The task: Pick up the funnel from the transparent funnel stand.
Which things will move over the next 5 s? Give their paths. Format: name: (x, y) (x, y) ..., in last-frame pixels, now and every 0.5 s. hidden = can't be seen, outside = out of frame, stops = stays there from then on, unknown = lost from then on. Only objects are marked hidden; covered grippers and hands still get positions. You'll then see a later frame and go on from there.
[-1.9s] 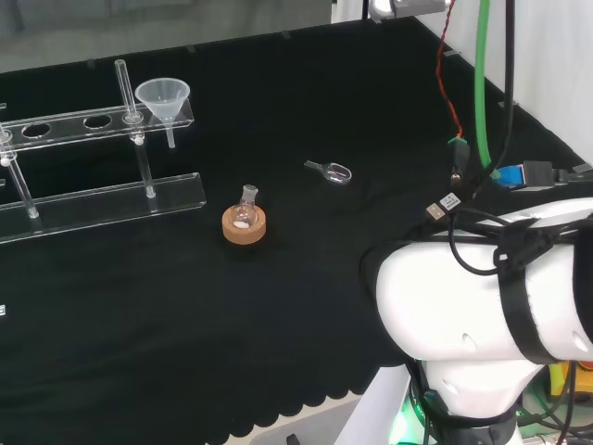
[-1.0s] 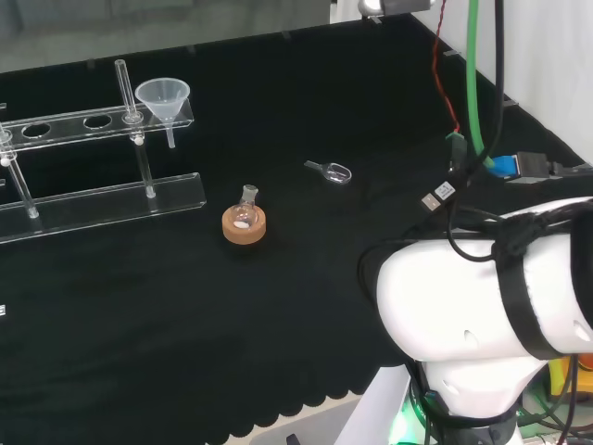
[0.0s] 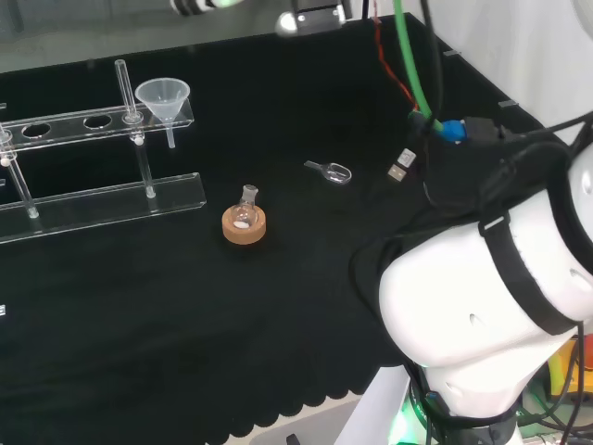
robot's hand: outside outside (124, 2) (112, 15) (108, 55) (130, 63) (135, 75) (149, 79) (150, 80) (145, 75) (141, 69)

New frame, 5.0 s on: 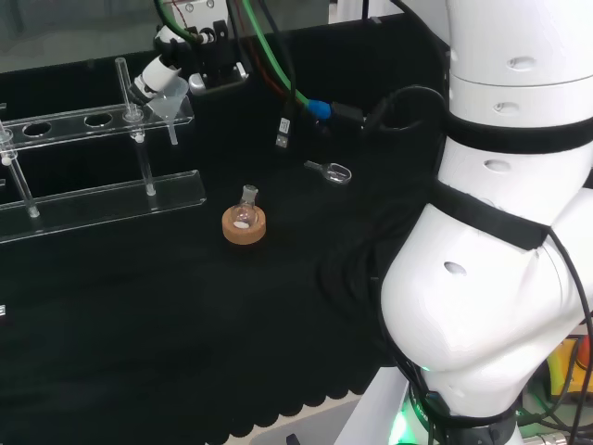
translucent plastic funnel: (164, 99) (164, 99) (164, 99) (164, 99) (164, 100) (163, 100) (163, 100) (163, 90) (163, 75) (163, 60) (171, 43)
robot's hand: (141, 69) (149, 85) (141, 87) (141, 91) (153, 94) (154, 103) (159, 103) (161, 103) (160, 85) (164, 69) (172, 50)

